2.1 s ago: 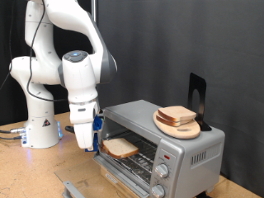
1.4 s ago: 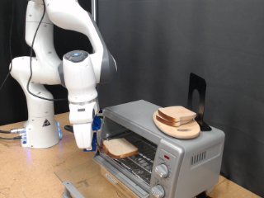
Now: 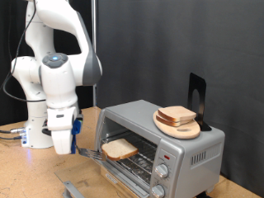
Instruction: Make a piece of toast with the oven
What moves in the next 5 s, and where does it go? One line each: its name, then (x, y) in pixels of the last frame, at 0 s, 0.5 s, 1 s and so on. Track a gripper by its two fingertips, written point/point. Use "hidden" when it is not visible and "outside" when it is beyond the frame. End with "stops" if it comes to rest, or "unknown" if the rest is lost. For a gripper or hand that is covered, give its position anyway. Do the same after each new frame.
slice of bread: (120, 149) (120, 149) (120, 149) (120, 149) (120, 149) (121, 149) (124, 148) (129, 147) (133, 145) stops
spatula with blue grip block: (73, 146) (66, 141) (64, 140) (67, 141) (69, 142) (73, 142) (77, 141) (82, 140) (86, 138) (84, 137) (75, 136)
gripper: (69, 149)/(69, 143) (58, 143)/(60, 138) (58, 141)/(59, 135) (57, 142)/(58, 136) (62, 144)/(64, 139) (68, 145)/(69, 140) (72, 144)/(73, 139) (76, 143)/(77, 138) (82, 141)/(83, 136) (80, 140)/(81, 135) (69, 138)/(70, 133)

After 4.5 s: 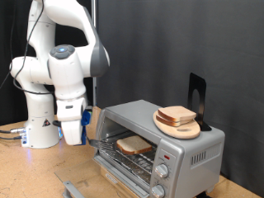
spatula with blue grip block: (84, 137) (75, 136) (66, 134) (50, 132) (44, 125) (59, 105) (73, 85) (84, 77) (106, 73) (125, 75) (136, 84)
gripper: (80, 140)/(81, 135) (69, 138)/(70, 133) (63, 138)/(65, 133) (40, 136)/(43, 130) (30, 138)/(34, 131) (53, 115)/(53, 109) (68, 91)/(68, 85) (75, 83)/(75, 77) (101, 79)/(100, 74) (123, 79)/(122, 74) (132, 89)/(131, 85)

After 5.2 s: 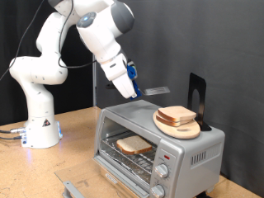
spatula with blue grip block: (138, 90) (138, 95) (138, 101) (138, 104) stops
gripper: (133, 94)/(133, 90) (132, 100)/(131, 96) (133, 105)/(133, 101) (135, 107)/(133, 99) (135, 103)/(132, 92) (132, 92)/(129, 81) (128, 90)/(125, 78) (111, 97)/(111, 81) (97, 109)/(99, 93) (96, 106)/(101, 88) (80, 121)/(89, 101)

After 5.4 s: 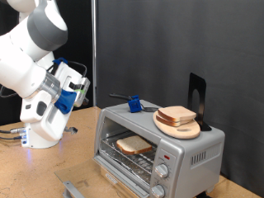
gripper: (76, 128)/(84, 107) (63, 125)/(72, 102) (44, 145)/(55, 122) (38, 155)/(48, 131) (36, 160)/(48, 137) (45, 168)/(56, 146) (47, 177)/(57, 156) (51, 181)/(62, 160) (57, 181)/(67, 161) (66, 176)/(75, 157) (68, 168)/(76, 149)

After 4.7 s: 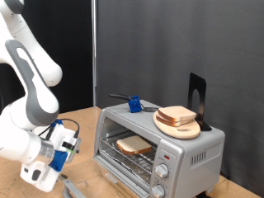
glass oven door with grey handle: (97, 184) (99, 178) (102, 171) (105, 165) (110, 160) (115, 157) (120, 153) (125, 150) stops
gripper: (67, 175)/(76, 156) (69, 162)/(76, 143) (69, 149)/(75, 129) (71, 138)/(77, 117) (85, 130)/(90, 109) (90, 124)/(95, 104) (99, 116)/(103, 96) (107, 112)/(111, 93) (107, 113)/(111, 94) (95, 112)/(101, 91) (87, 115)/(94, 94)

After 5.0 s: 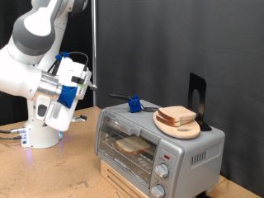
gripper: (87, 115)/(94, 94) (79, 111)/(87, 88) (70, 113)/(80, 89) (76, 121)/(86, 96) (90, 124)/(101, 99) (114, 138)/(124, 115) (123, 170)/(135, 146) (122, 171)/(134, 148) (118, 177)/(132, 156) (119, 176)/(133, 156) (128, 181)/(138, 159)

